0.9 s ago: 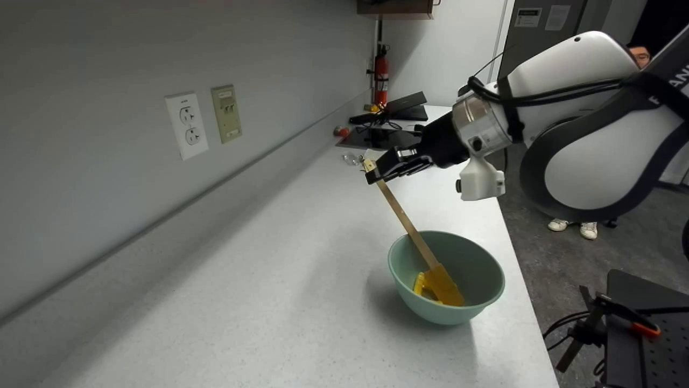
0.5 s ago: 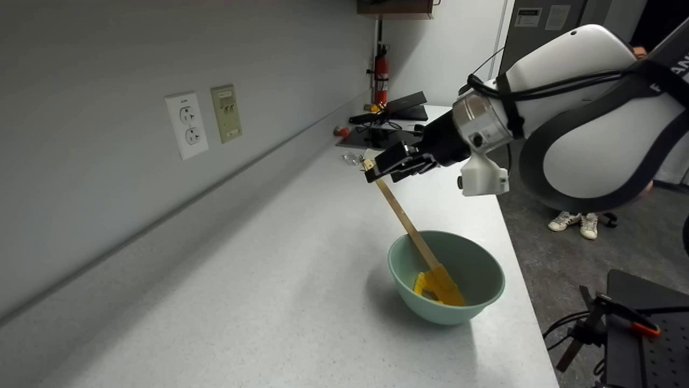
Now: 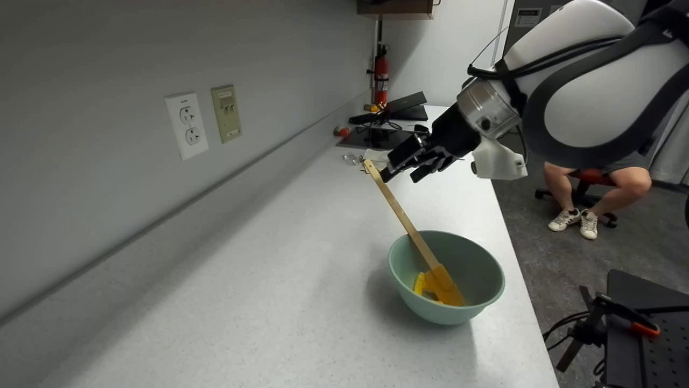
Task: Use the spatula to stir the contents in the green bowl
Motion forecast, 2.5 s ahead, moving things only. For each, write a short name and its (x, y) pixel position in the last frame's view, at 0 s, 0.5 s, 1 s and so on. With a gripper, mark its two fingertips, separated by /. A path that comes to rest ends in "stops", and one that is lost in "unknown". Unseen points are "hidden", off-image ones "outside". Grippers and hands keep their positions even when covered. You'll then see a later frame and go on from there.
gripper: (411, 179)/(384, 179) (432, 186)/(403, 188) (438, 162)/(407, 163) (473, 142)/(448, 149) (483, 130)/(459, 138) (483, 130)/(459, 138)

